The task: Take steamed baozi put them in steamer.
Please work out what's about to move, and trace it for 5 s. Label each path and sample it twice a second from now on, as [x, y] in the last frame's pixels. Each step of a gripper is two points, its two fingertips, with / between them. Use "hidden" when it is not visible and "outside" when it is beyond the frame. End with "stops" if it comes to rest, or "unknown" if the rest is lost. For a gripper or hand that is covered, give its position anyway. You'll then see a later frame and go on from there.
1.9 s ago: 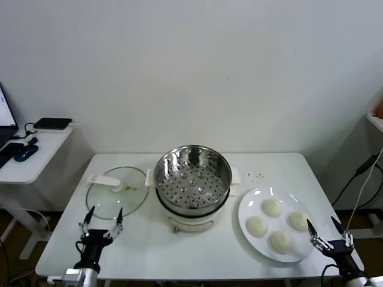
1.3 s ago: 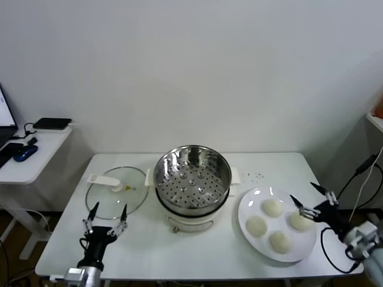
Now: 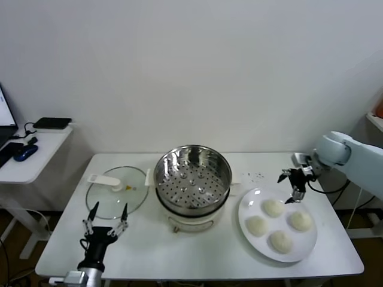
white baozi: [273, 207] [273, 207] [273, 207] [273, 207] [272, 206] [266, 182] [249, 154] [223, 139] [211, 148] [200, 157] [193, 163]
robot's right gripper: [282, 185]/[289, 206] [281, 193]/[289, 213] [273, 196]/[281, 216] [271, 198]/[278, 215] [271, 196]/[277, 212] [261, 170]/[274, 185] [237, 138]/[255, 149] [202, 136]/[221, 142] [186, 151]/[205, 156] [184, 157]/[203, 161] [184, 160]/[203, 164]

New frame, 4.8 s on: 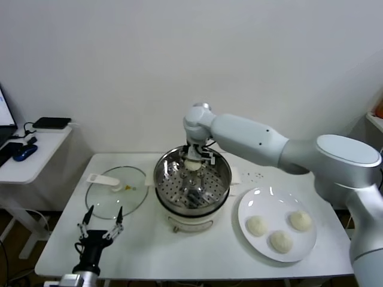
robot's right gripper: [184, 158]/[202, 162] [182, 159]/[203, 163] [195, 148]/[218, 155] [245, 150]/[262, 169] [271, 180]/[282, 202] [265, 203]/[275, 225] [260, 208]/[269, 230] [257, 212]/[266, 234] [256, 215]/[264, 236] [255, 216]/[261, 234] [257, 212]/[263, 229]

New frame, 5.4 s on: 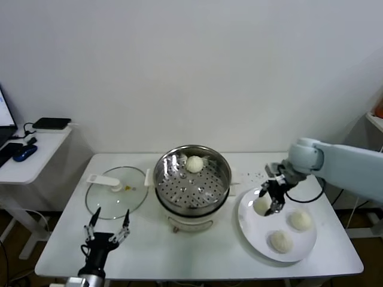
white baozi: [263, 206] [255, 171] [222, 153] [195, 161] [180, 171] [176, 178] [175, 181] stops
robot's left gripper: [100, 204]/[128, 206] [103, 202]/[130, 205] [101, 198]/[129, 200] [98, 196]/[126, 197] [98, 194]/[127, 196] [98, 195]/[126, 197] [98, 195]/[127, 197] [101, 195]/[129, 196] [104, 193]/[132, 196] stops
robot's right gripper: [261, 194]/[267, 211] [251, 160]/[256, 177] [217, 144]/[222, 161] [189, 153]/[193, 168] [177, 164]/[181, 179] [174, 171]/[178, 186] [175, 167]/[180, 186] [199, 160]/[207, 180] [254, 172]/[266, 194] [273, 203]/[289, 226] [276, 218]/[292, 241]

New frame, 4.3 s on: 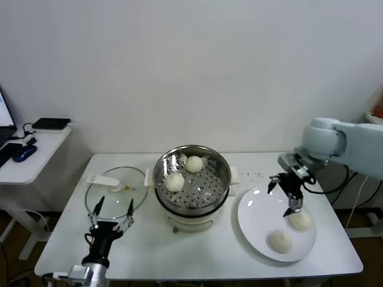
white baozi: [281, 241] [281, 241] [281, 241] [281, 241] [281, 241] [281, 241] [279, 236] [271, 211] [245, 176] [212, 168] [190, 182]
robot's right gripper: [271, 194]/[285, 217] [276, 213]/[291, 236] [276, 222]/[292, 245] [276, 228]/[292, 251] [275, 228]/[291, 250] [274, 229]/[288, 249] [275, 229]/[287, 247] [265, 202]/[278, 219] [236, 165]/[254, 179] [198, 161]/[218, 167] [180, 179]/[199, 181]

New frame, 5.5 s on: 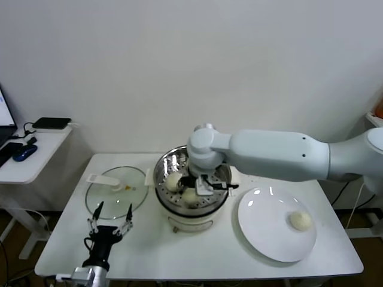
white baozi: [300, 221] [300, 221] [300, 221] [300, 221] [300, 221] [300, 221] [300, 221] [300, 221] [300, 221] [300, 218] [297, 213]
robot's left gripper: [103, 199]/[131, 201] [103, 199]/[130, 201] [103, 199]/[131, 201] [104, 199]/[131, 201] [107, 196]/[135, 198] [110, 196]/[137, 201] [109, 200]/[136, 204] [110, 202]/[136, 207] stops
robot's right gripper: [181, 191]/[201, 192] [182, 196]/[201, 197] [180, 195]/[205, 196] [187, 182]/[212, 185] [228, 152]/[246, 170] [281, 166]/[291, 188] [298, 195]/[307, 218] [302, 205]/[310, 228] [299, 207]/[307, 228] [299, 209]/[305, 228] [298, 210]/[304, 225]

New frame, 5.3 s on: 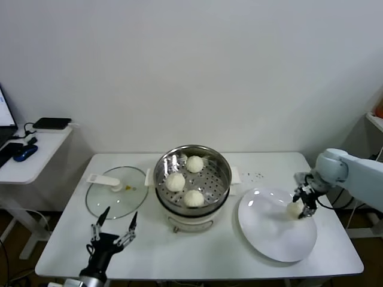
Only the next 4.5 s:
white baozi: [296, 210] [271, 183] [246, 156] [223, 157] [214, 169] [212, 177] [212, 179] stops
robot's left gripper: [110, 204]/[136, 209] [111, 202]/[138, 206] [113, 198]/[140, 202] [112, 198]/[139, 203] [112, 198]/[139, 203] [112, 199]/[139, 203] [112, 198]/[139, 203] [112, 197]/[139, 202] [112, 197]/[139, 202] [116, 196]/[143, 201]
robot's right gripper: [295, 203]/[301, 218] [281, 168]/[286, 183] [251, 143]/[255, 158] [221, 147]/[225, 162] [213, 160]/[218, 174] [212, 167]/[216, 181] [211, 170]/[216, 185] [210, 166]/[216, 185] [211, 150]/[216, 170] [222, 134]/[220, 156]

